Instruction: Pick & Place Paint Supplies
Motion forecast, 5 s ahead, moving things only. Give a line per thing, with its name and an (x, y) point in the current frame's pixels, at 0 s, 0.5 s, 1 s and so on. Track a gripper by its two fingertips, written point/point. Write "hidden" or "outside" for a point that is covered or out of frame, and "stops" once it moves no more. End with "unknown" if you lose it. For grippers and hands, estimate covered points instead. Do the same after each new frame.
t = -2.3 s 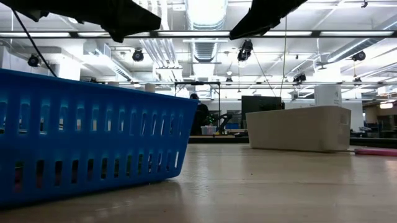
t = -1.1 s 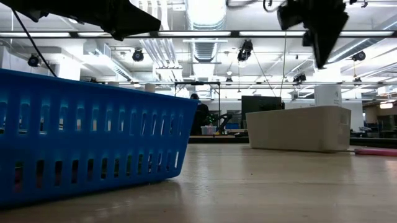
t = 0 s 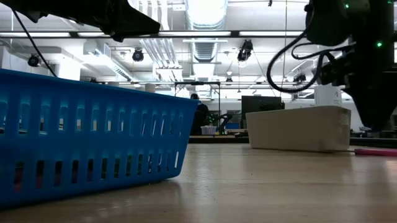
pink-handled scissors: (377, 152) (377, 152) (377, 152) (366, 153) (353, 155) (345, 156) (341, 156) (314, 156) (274, 156) (271, 154) (271, 154)
beige plastic bin: (299, 129) (299, 129) (299, 129) (296, 129) (292, 129) stops
robot's right gripper: (378, 130)/(368, 126) (392, 143)/(387, 139) (388, 153)/(385, 149) (357, 150)/(356, 150) (330, 143)/(329, 148) (349, 120)/(343, 126) (378, 162)/(369, 161) (343, 157)/(335, 156) (269, 161)/(261, 159) (224, 130)/(220, 126) (237, 64)/(236, 64)

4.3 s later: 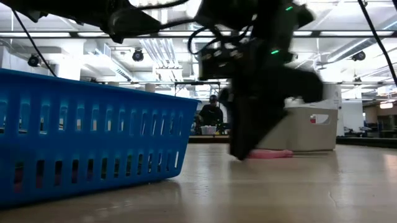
robot's left gripper: (160, 19)/(160, 15) (160, 20)/(160, 15) (160, 20)/(160, 16) (160, 20)/(160, 16) (159, 21)/(160, 16) (159, 21)/(160, 17) (176, 22)/(177, 18) (215, 56)/(218, 56) (247, 94)/(249, 95) (259, 119)/(262, 120) (257, 137)/(260, 139)
robot's right gripper: (239, 157)/(233, 153) (242, 94)/(239, 93) (246, 30)/(244, 34) (286, 3)/(283, 9) (308, 13)/(303, 19) (310, 16)/(304, 23) (309, 17)/(304, 24) (309, 19)/(304, 26) (308, 21)/(303, 27) stops

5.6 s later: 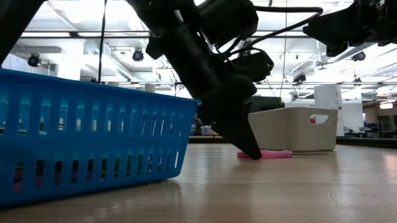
pink-handled scissors: (271, 154) (262, 153) (254, 147) (233, 121) (206, 84) (146, 66) (79, 61) (51, 86) (50, 122) stops
robot's left gripper: (254, 151)/(257, 153) (254, 153)/(254, 153) (250, 144)/(250, 144) (242, 117)/(242, 117) (213, 69)/(213, 69) (141, 25)/(141, 25) outside (56, 54)/(56, 54) (46, 83)/(47, 72) (49, 74)/(50, 54) outside

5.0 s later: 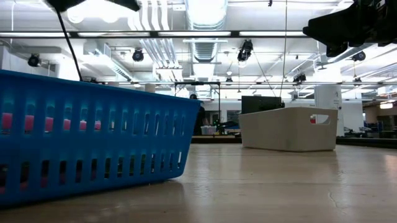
robot's left gripper: outside outside outside outside outside outside (41, 10)/(41, 10) stops
robot's right gripper: (308, 25)/(303, 30) (308, 24)/(303, 30) (308, 24)/(303, 30) (308, 24)/(303, 30) (308, 24)/(303, 30) (308, 26)/(303, 32) (307, 28)/(303, 33) (307, 30)/(303, 32) (307, 33)/(303, 28) (325, 8)/(316, 10) outside

